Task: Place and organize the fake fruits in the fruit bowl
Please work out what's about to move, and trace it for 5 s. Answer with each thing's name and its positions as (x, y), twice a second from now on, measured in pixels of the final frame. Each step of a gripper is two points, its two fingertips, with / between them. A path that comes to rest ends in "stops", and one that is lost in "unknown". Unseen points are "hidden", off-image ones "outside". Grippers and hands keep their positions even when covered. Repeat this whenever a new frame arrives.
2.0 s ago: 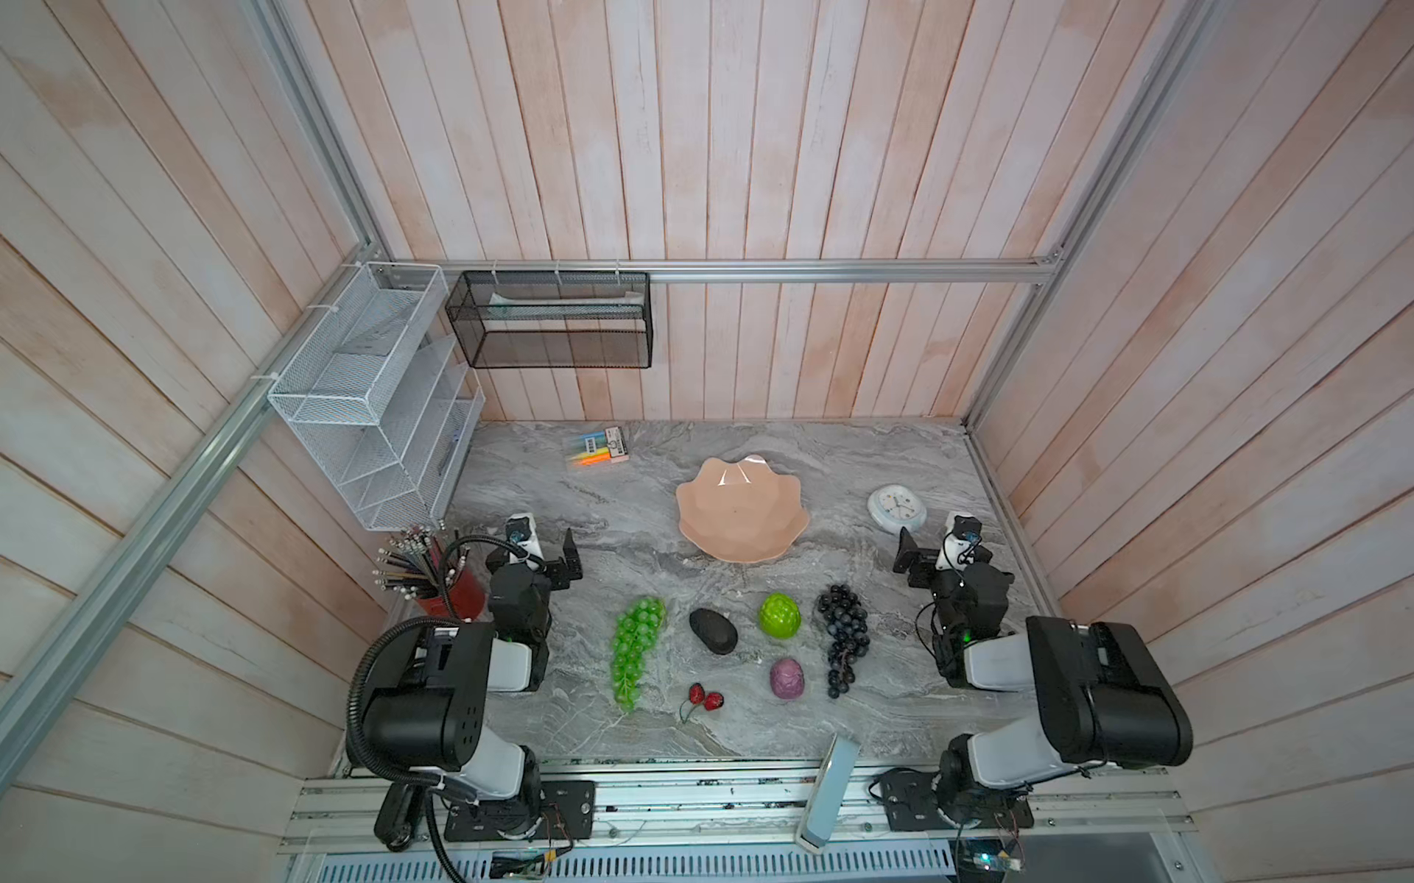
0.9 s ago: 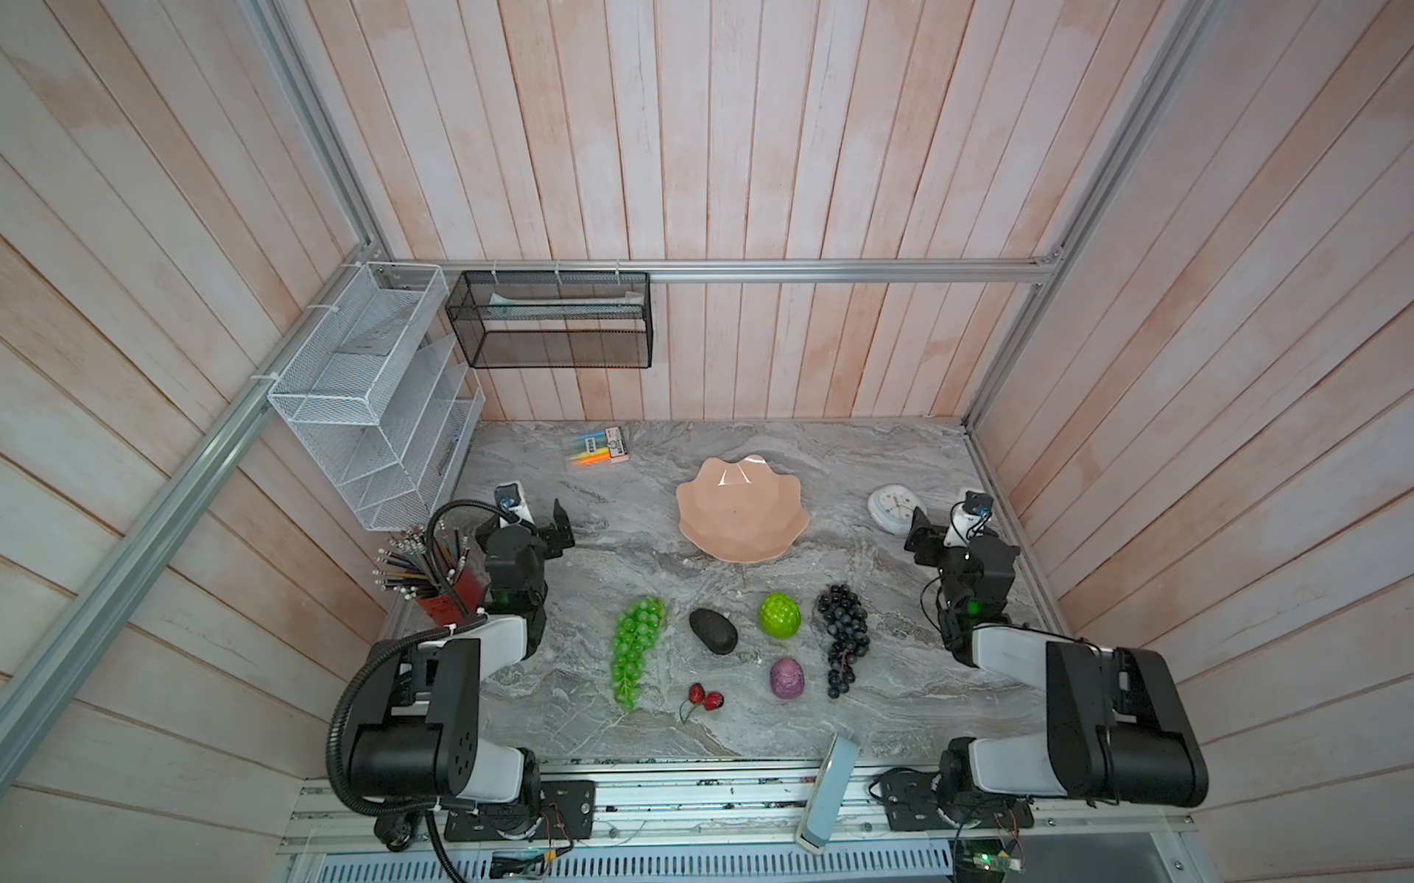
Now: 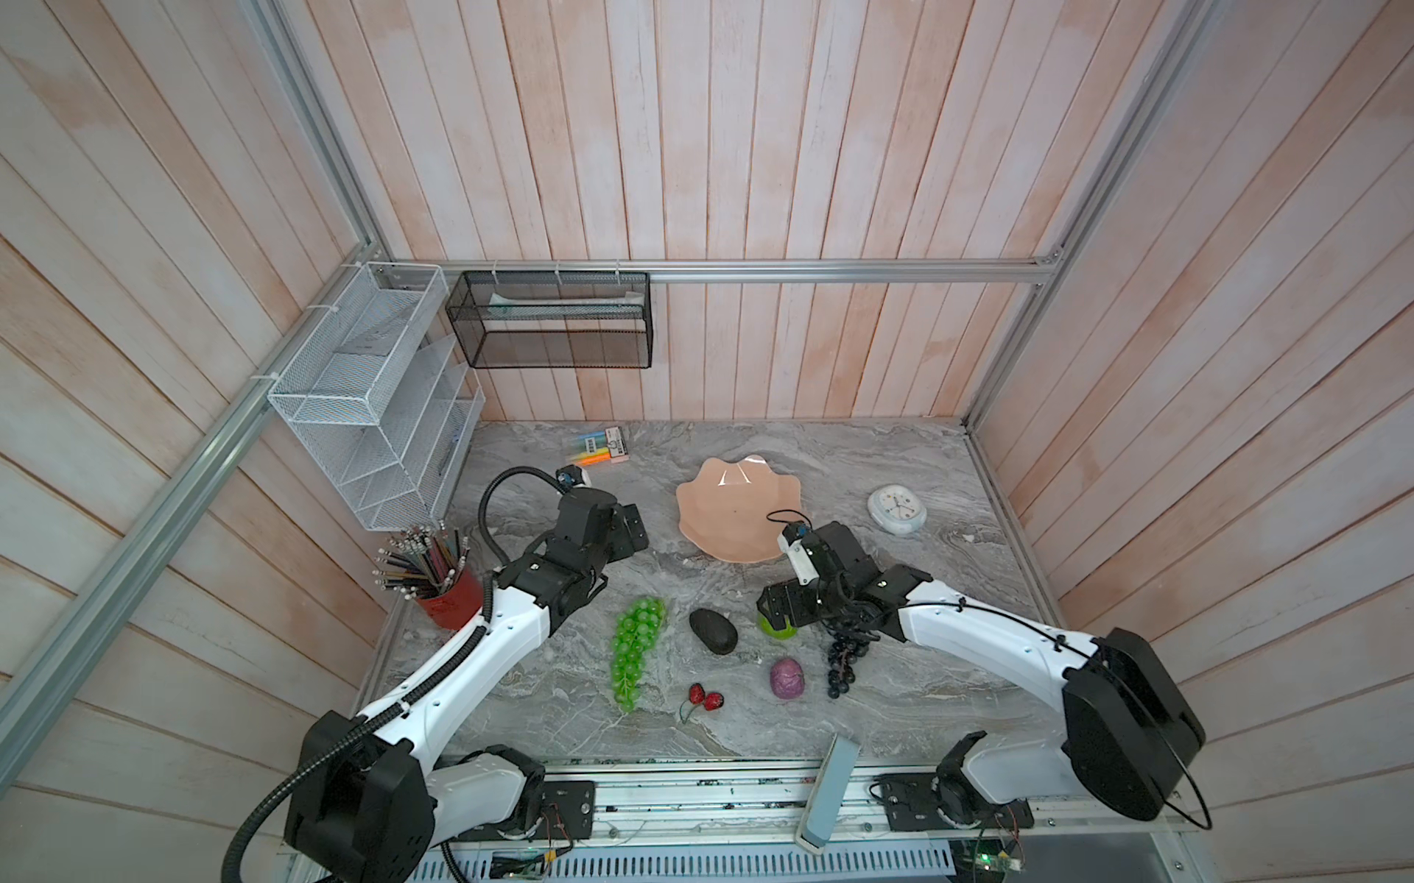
round green fruit: (778, 614) (780, 617) (783, 600) (785, 520) (767, 487) (755, 495) (746, 502) stops
robot's left gripper: (581, 532)/(635, 515) (578, 541)/(631, 523) (577, 540)/(630, 521) (586, 532)/(639, 515) (589, 544)/(641, 525) (590, 547)/(642, 525) (598, 556)/(649, 537) (632, 554)/(682, 538) (694, 608)/(745, 599) (693, 626)/(742, 615) (700, 636)/(740, 627)
robot's right gripper: (759, 605)/(803, 591) (755, 617)/(792, 604) (763, 611)/(792, 602) (780, 484)/(809, 481) (745, 483)/(772, 478) (726, 496)/(752, 490) (718, 503)/(753, 492) (732, 478)/(771, 463) (773, 516)/(816, 505) (791, 516)/(833, 510) (789, 520)/(829, 514)

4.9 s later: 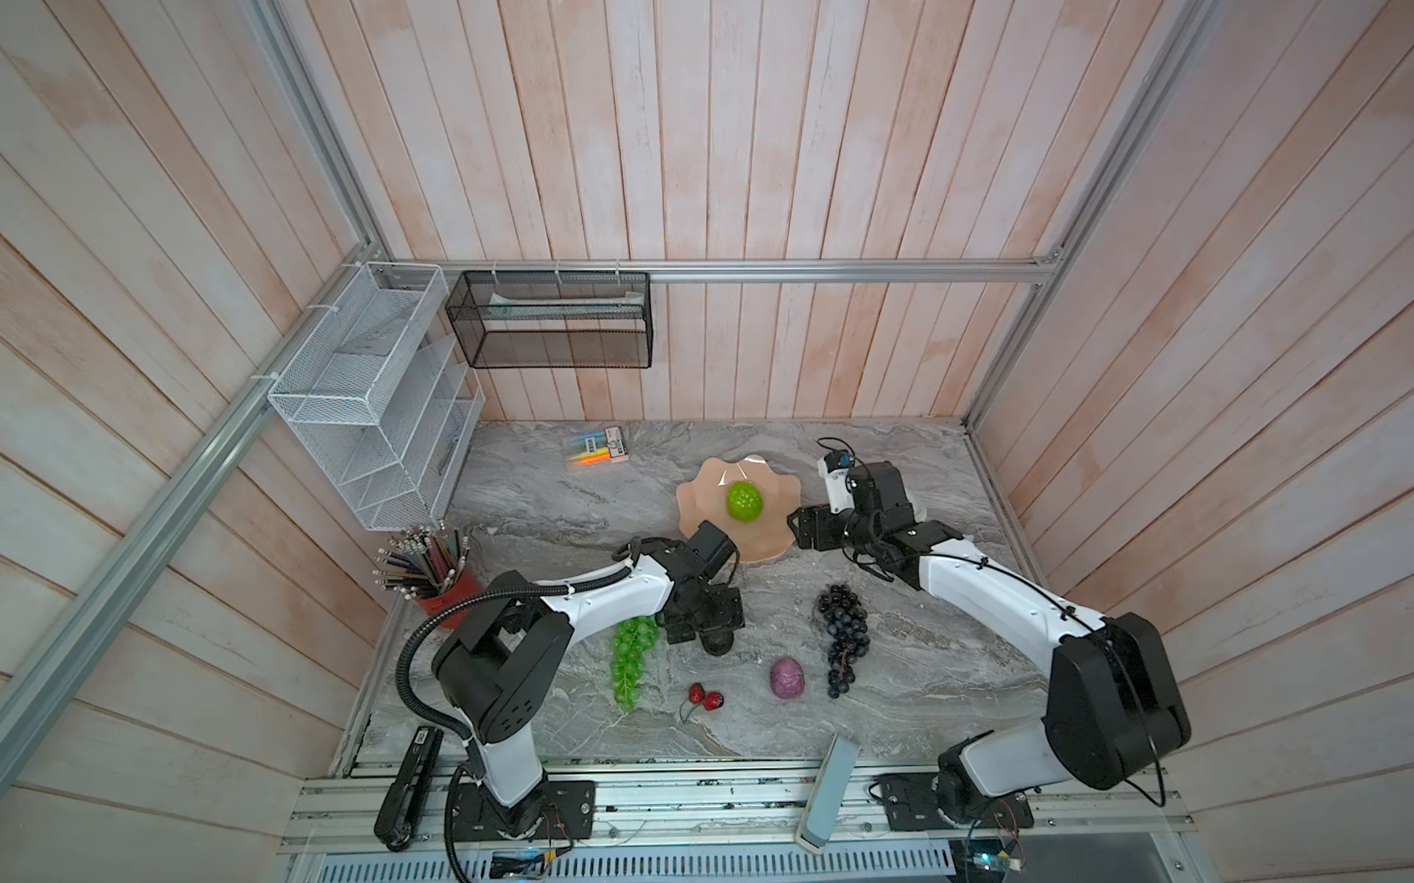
dark avocado: (714, 631) (714, 628) (715, 581) (709, 518) (709, 484) (713, 491) (719, 496) stops
robot's left gripper: (696, 636)/(741, 625) (704, 637)/(731, 631) (699, 618)/(727, 613) (693, 504)/(721, 500) (701, 478)/(727, 476) (704, 494)/(728, 493) (711, 497)/(734, 495) (715, 496)/(738, 494) (710, 500)/(742, 496) (701, 500)/(737, 492) (689, 521)/(730, 517)
robot's right gripper: (789, 519)/(829, 513) (798, 532)/(837, 526) (796, 523)/(835, 518) (791, 495)/(828, 491) (806, 507)/(844, 504) (812, 522)/(850, 519) (811, 525)/(849, 522) (812, 529)/(849, 527) (811, 530)/(849, 528) (807, 532)/(844, 527) (774, 567)/(812, 553)

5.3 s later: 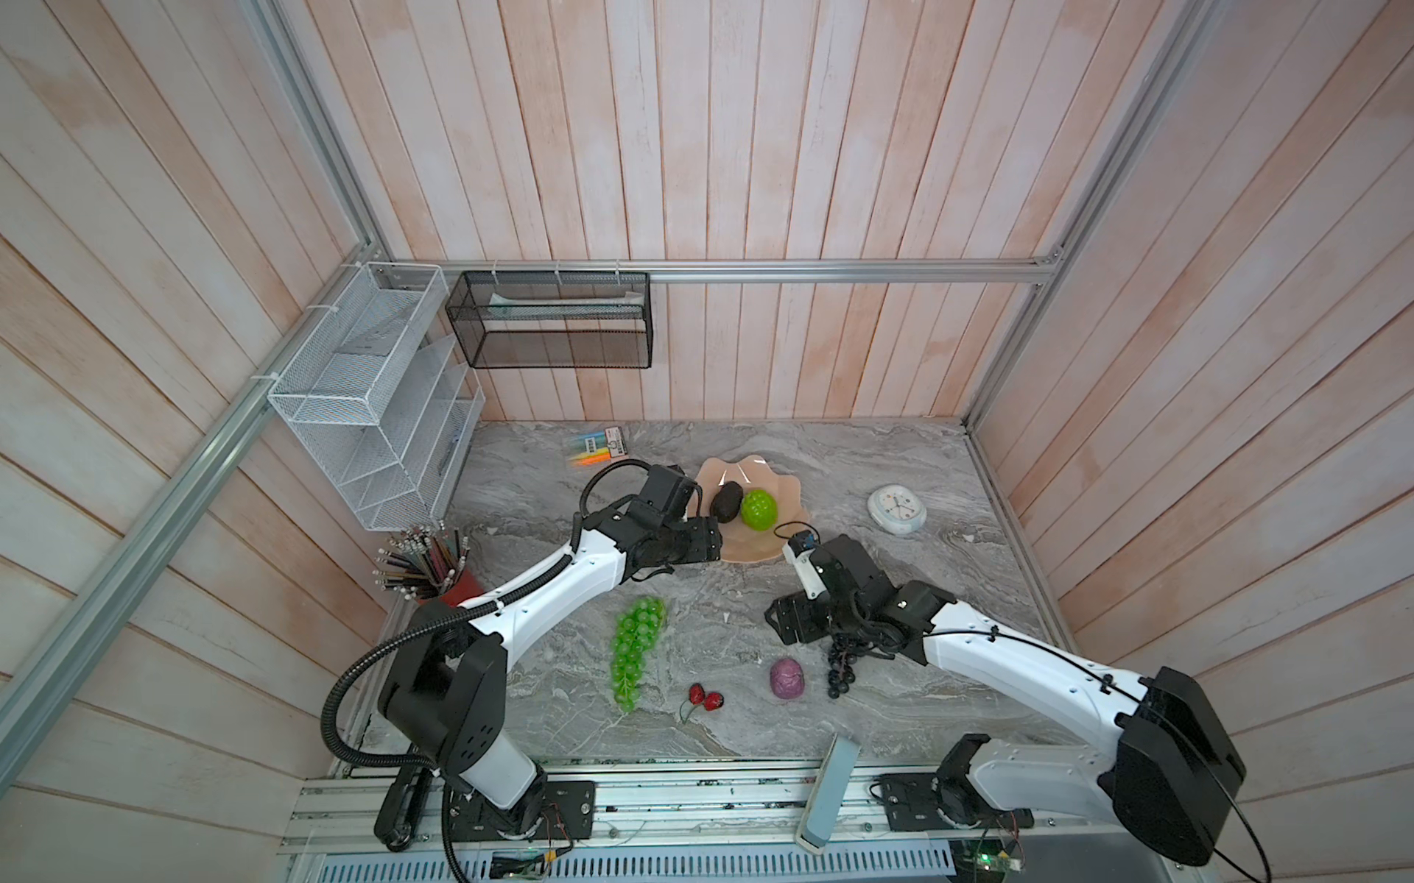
round purple fruit: (787, 678) (788, 678) (791, 666) (785, 584) (760, 522) (745, 528) stops
robot's left gripper: (680, 545)/(721, 541) (681, 553)/(721, 548) (679, 550)/(718, 543) (658, 559)/(698, 547) (641, 568)/(681, 555) (631, 573)/(671, 558) (605, 572)/(643, 554) (614, 595)/(650, 580) (629, 604)/(658, 594) (658, 600)/(674, 595) (664, 588)/(677, 585)
robot's right gripper: (767, 616)/(807, 602) (770, 677)/(806, 663) (777, 682)/(801, 673) (771, 571)/(793, 567) (739, 521)/(759, 516) (725, 535)/(744, 530) (721, 536)/(747, 528) (717, 534)/(750, 521) (731, 515)/(768, 501) (740, 536)/(777, 522) (740, 537)/(777, 523)

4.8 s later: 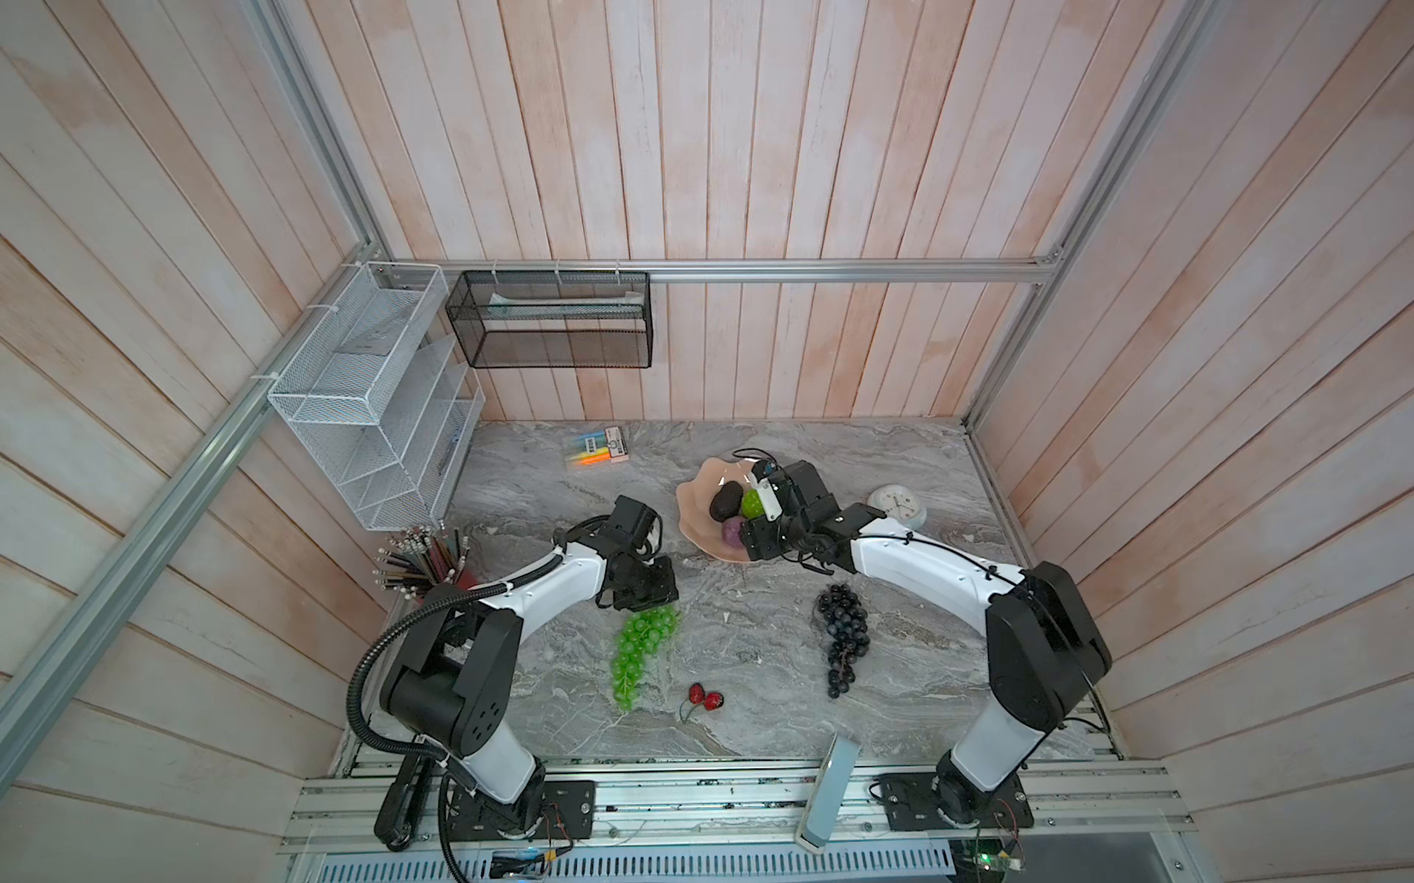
green grape bunch: (641, 649) (636, 645) (636, 645) (636, 645) (636, 645) (636, 645) (635, 645) (632, 644) (634, 640) (651, 616) (691, 551)
robot's left gripper: (664, 600)/(678, 596) (649, 576)/(666, 572) (659, 584)/(687, 586) (658, 587)/(681, 594) (687, 606)/(712, 612) (664, 630)/(689, 634) (655, 616)/(679, 618) (654, 613)/(664, 614) (656, 610)/(656, 610) (663, 596)/(663, 596) (694, 536)/(694, 535)
robot's right gripper: (740, 536)/(776, 522) (741, 538)/(777, 524) (741, 538)/(777, 524) (744, 546)/(779, 533) (770, 556)/(804, 546) (767, 559)/(800, 549) (765, 559)/(798, 549) (765, 559)/(797, 549) (765, 560)/(797, 550) (762, 560)/(794, 549) (768, 543)/(799, 533)

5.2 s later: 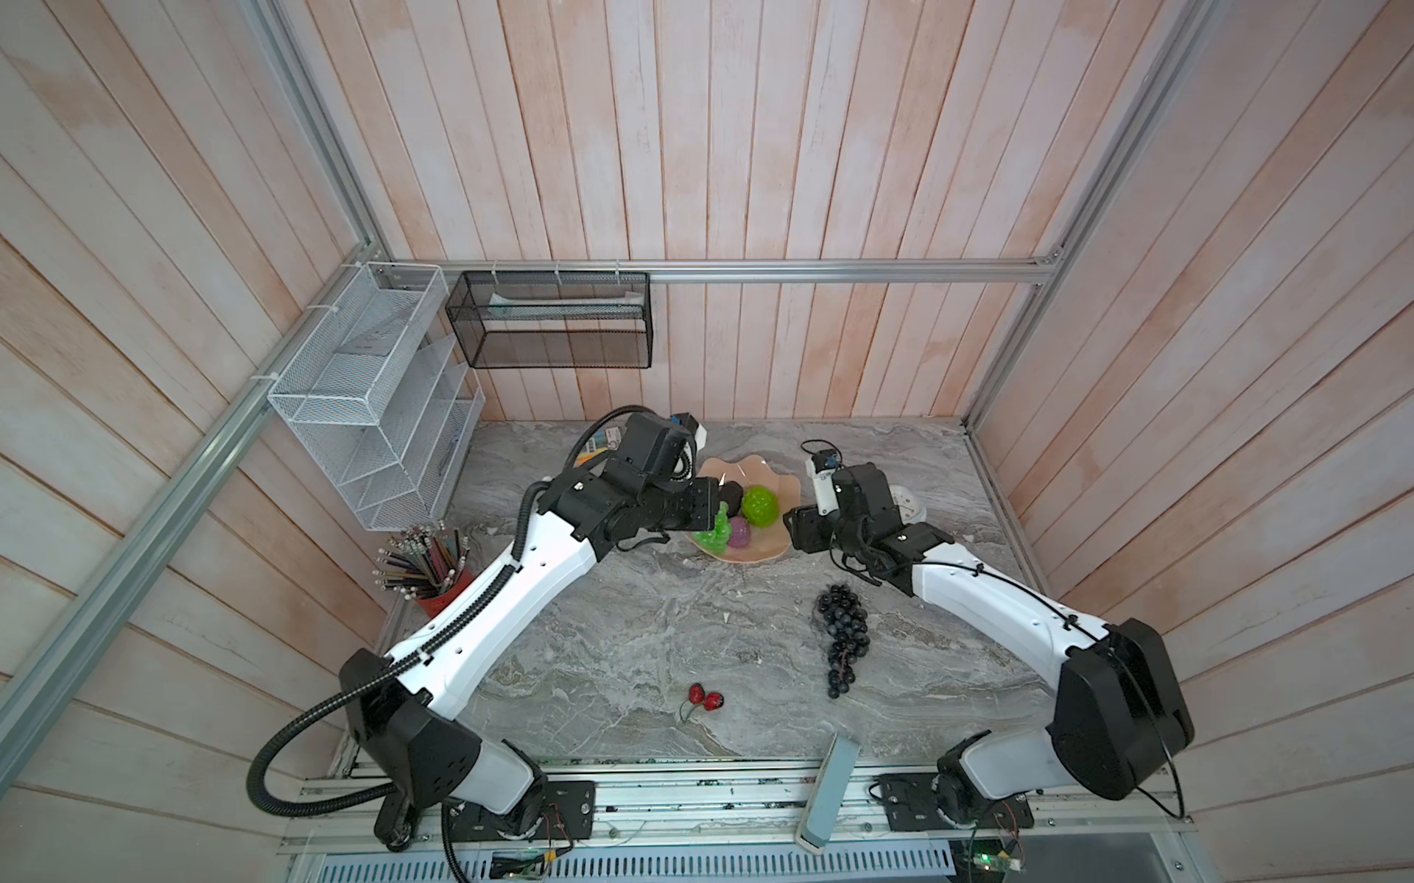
green grape bunch: (707, 525) (728, 516) (735, 522) (714, 521) (703, 515) (703, 512) stops
robot's left gripper: (717, 506)/(718, 506) (754, 490)/(755, 490) (752, 509)/(752, 509) (717, 498)/(718, 498) (714, 490)/(714, 489) (725, 483)/(726, 483) (717, 481)/(739, 482) (686, 456)/(700, 454) (687, 477)/(693, 476) (704, 475)/(710, 474) (698, 475)/(715, 473)

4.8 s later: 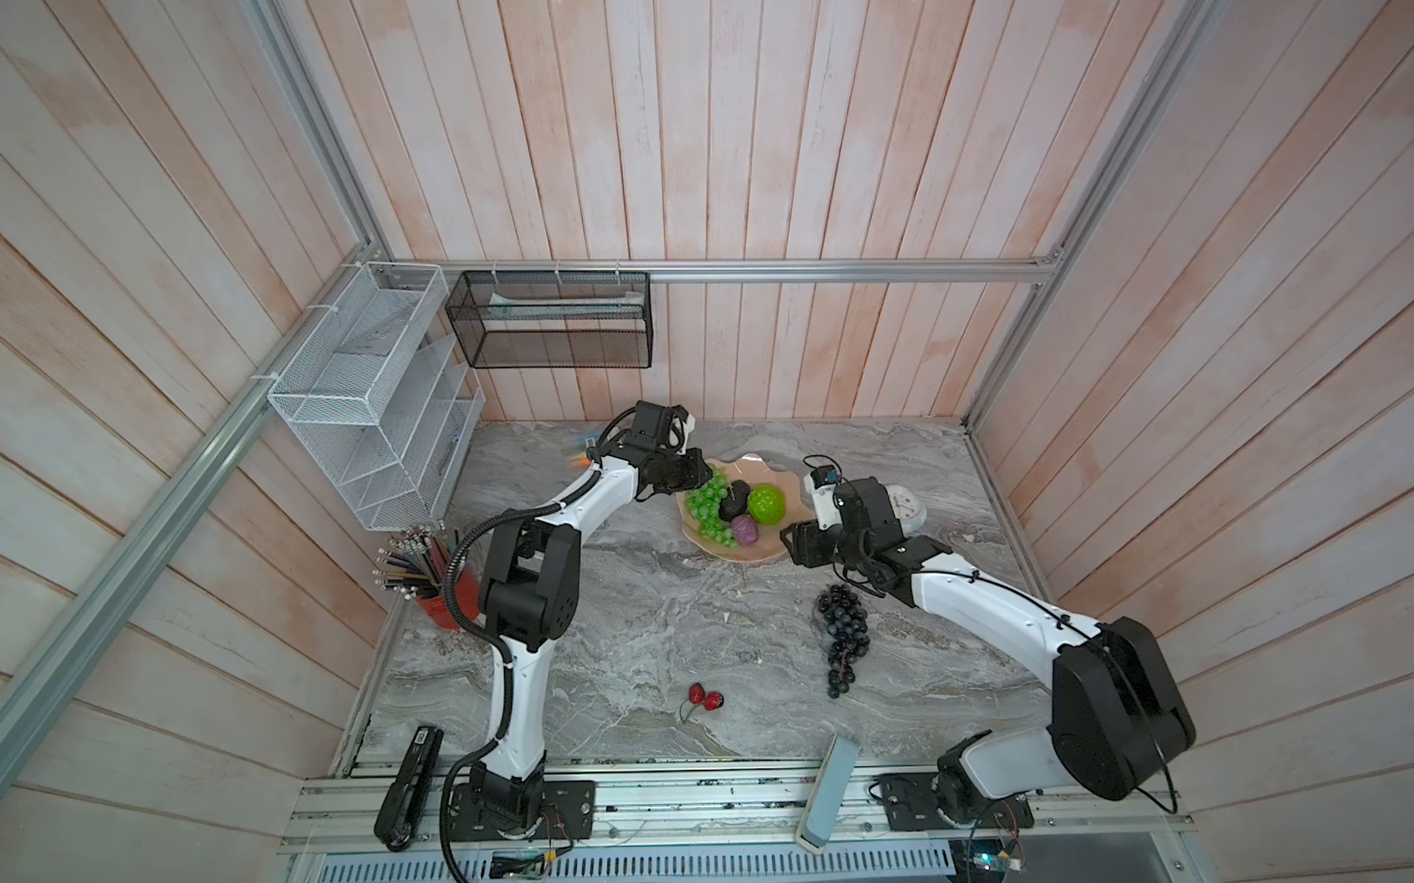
robot's left gripper: (706, 475)/(713, 474) (685, 460)/(709, 456) (672, 536)/(697, 531) (659, 534)/(682, 527) stops
robot's right gripper: (782, 535)/(812, 529) (819, 560)/(852, 558) (840, 575)/(874, 577) (786, 608)/(813, 599) (804, 628)/(831, 621) (822, 609)/(846, 605) (842, 583)/(844, 583) (844, 559)/(868, 556) (836, 580)/(857, 576) (851, 594)/(852, 594) (854, 574)/(856, 574)

